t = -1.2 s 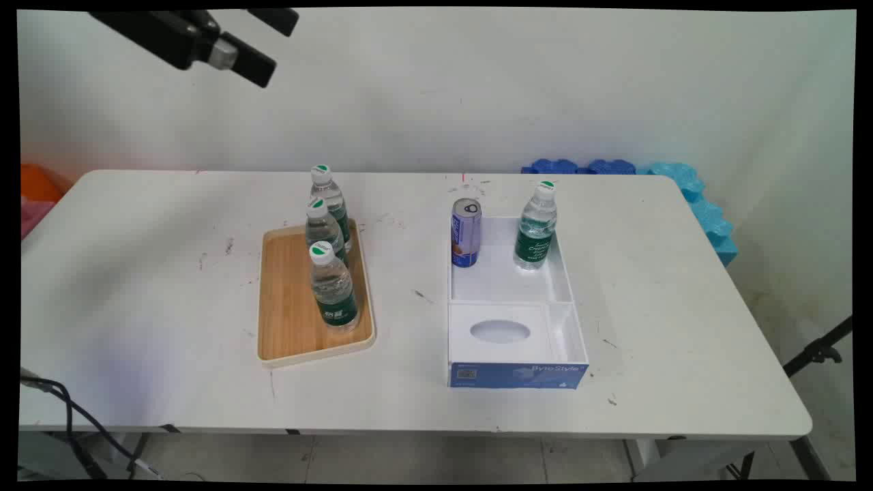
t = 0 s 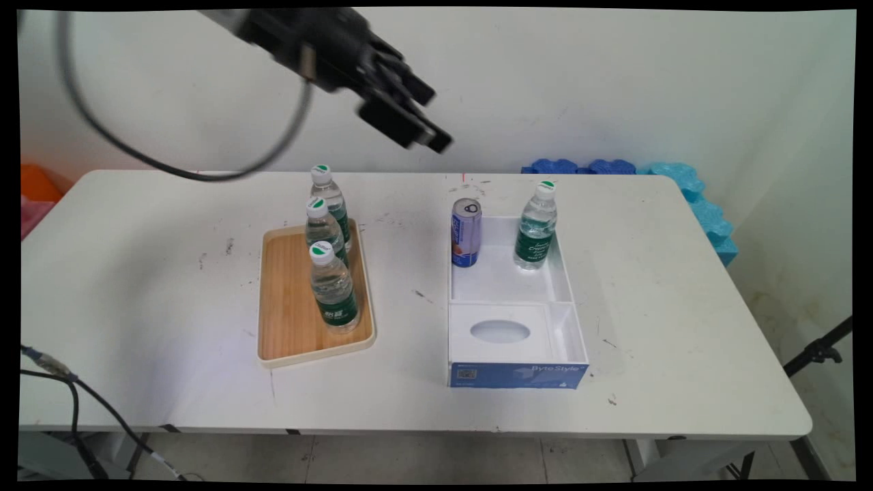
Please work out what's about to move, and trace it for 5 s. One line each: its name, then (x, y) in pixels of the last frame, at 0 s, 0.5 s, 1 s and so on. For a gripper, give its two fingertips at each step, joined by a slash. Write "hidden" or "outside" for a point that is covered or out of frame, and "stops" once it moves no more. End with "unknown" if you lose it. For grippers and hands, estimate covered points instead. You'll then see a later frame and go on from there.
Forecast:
clear water bottle with green label: (536, 228) (536, 228) (536, 228) (536, 228) (536, 228) (535, 220) (532, 199) (530, 177) (511, 138) (449, 94) (346, 96)
black two-finger gripper: (445, 145)/(430, 98) (488, 173)/(475, 133) (532, 202)/(521, 168) (547, 220)/(536, 189) (554, 230)/(545, 200) (557, 228)/(549, 199) (552, 207)/(545, 179) (548, 186)/(542, 159) (529, 147)/(524, 120) (467, 101)/(468, 73) (359, 107)/(365, 79)

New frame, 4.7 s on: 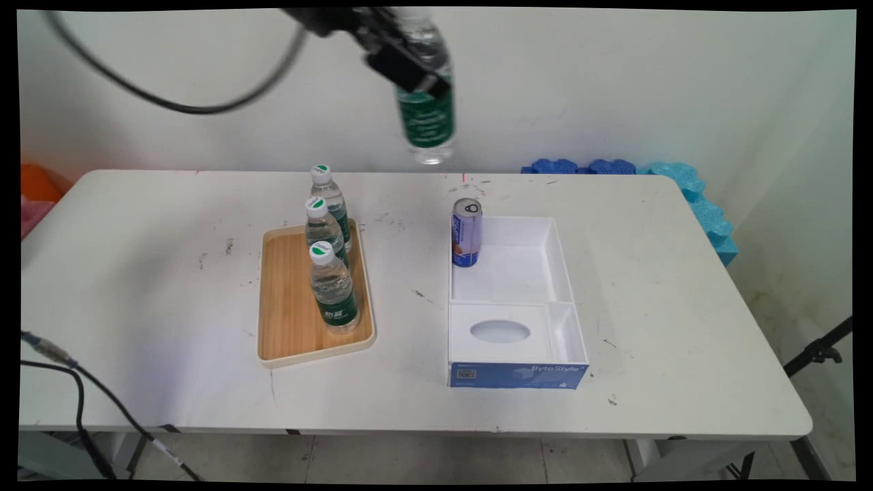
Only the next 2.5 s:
clear water bottle with green label: (424, 85) (307, 102) (249, 169) (257, 211) (274, 249) (284, 269)
black two-finger gripper: (442, 90)/(445, 61) (318, 116)/(326, 88) (257, 182)/(268, 159) (264, 224)/(274, 201) (280, 262)/(289, 238) (289, 282)/(297, 258)

